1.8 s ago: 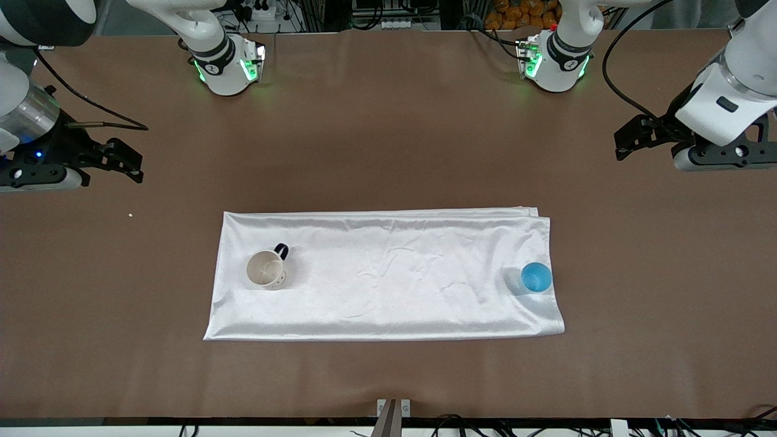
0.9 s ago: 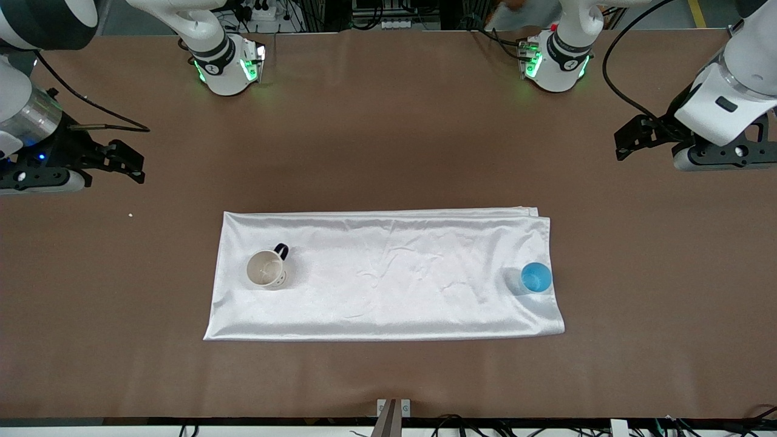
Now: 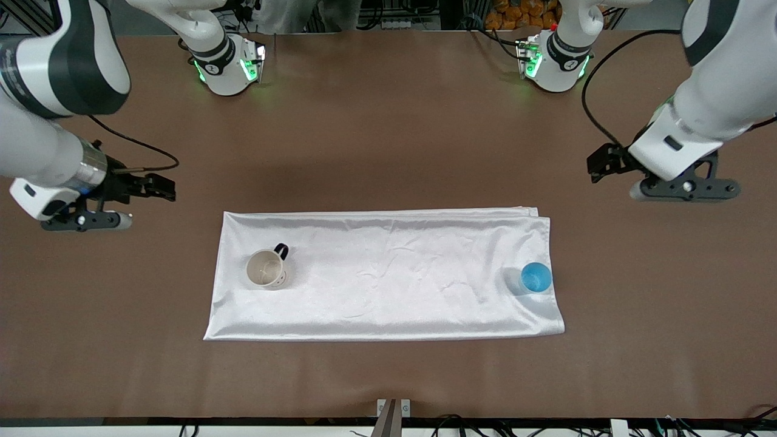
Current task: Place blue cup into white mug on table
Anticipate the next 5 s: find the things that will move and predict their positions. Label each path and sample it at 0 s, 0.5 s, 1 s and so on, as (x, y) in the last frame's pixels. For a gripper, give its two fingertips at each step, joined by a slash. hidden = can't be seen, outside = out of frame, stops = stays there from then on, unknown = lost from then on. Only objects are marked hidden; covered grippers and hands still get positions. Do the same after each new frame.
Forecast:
white mug with black handle: (267, 268) (267, 268) (267, 268) (265, 271) (263, 275) (261, 285) (264, 282) (283, 264) (328, 232) (349, 201) (367, 174)
blue cup: (535, 278) (535, 278) (535, 278) hidden hidden hidden hidden hidden (571, 286) (601, 246) (625, 209)
robot's left gripper: (594, 180)/(644, 181) (556, 222)/(601, 226) (532, 254)/(571, 258) (503, 269)/(539, 275) (502, 274)/(537, 280) (504, 274)/(534, 279) (518, 277)/(523, 278) (523, 279)/(524, 280) (548, 287)/(550, 287) (580, 253)/(582, 253) (620, 195)/(623, 194)
robot's right gripper: (131, 199)/(173, 197) (213, 221)/(248, 221) (253, 239)/(286, 239) (256, 252)/(287, 252) (249, 264)/(280, 263) (259, 267)/(273, 266) (266, 266)/(269, 265) (281, 244)/(285, 244) (338, 211)/(342, 211) (376, 182)/(379, 182) (374, 153)/(377, 154)

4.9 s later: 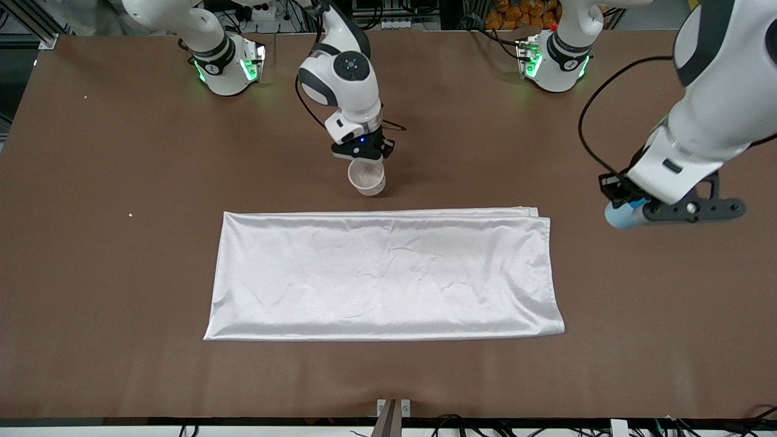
blue cup: (625, 212) (625, 194) (623, 183) (618, 182) (610, 180) (539, 166) (446, 153) (404, 163) (383, 161) stops
robot's left gripper: (615, 204)/(617, 204) (618, 178)/(620, 178) (613, 174)/(616, 174) (609, 173)/(611, 173) (600, 170)/(602, 170) (534, 153)/(536, 153) (428, 143)/(430, 143) (385, 152)/(387, 152) (371, 157)/(372, 157) (367, 147)/(368, 148) (368, 148)/(369, 148)
robot's right gripper: (372, 158)/(375, 159) (378, 143)/(381, 144) (375, 144)/(378, 145) (363, 139)/(384, 147) (336, 153)/(367, 165) (253, 219)/(288, 226) (201, 243)/(236, 245) (180, 238)/(217, 241) (92, 231)/(135, 237) (86, 226)/(131, 231) (88, 218)/(134, 222)

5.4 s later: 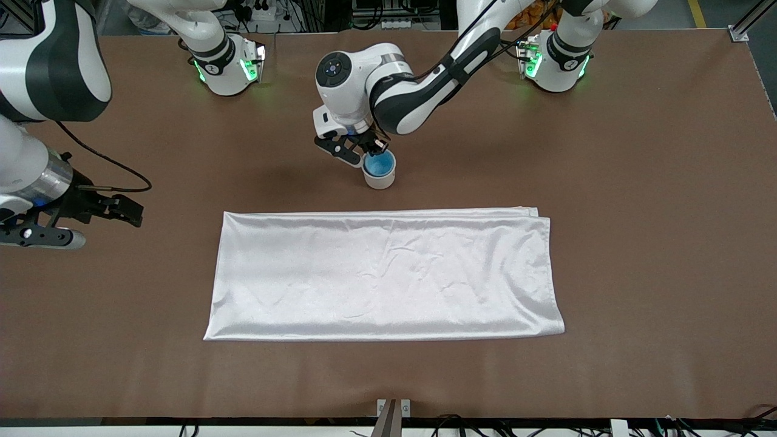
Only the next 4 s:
robot's left gripper: (366, 150)/(371, 152) (364, 149)/(390, 162) (420, 134)/(463, 141) (514, 154)/(566, 150) (602, 175)/(655, 170) (611, 175)/(662, 173) (619, 171)/(670, 172) (601, 165)/(652, 165) (595, 163)/(646, 164)
robot's right gripper: (92, 219)/(138, 222) (96, 219)/(142, 222) (93, 207)/(138, 210) (92, 190)/(137, 193) (94, 188)/(139, 190) (93, 187)/(139, 187) (80, 187)/(127, 187) stops

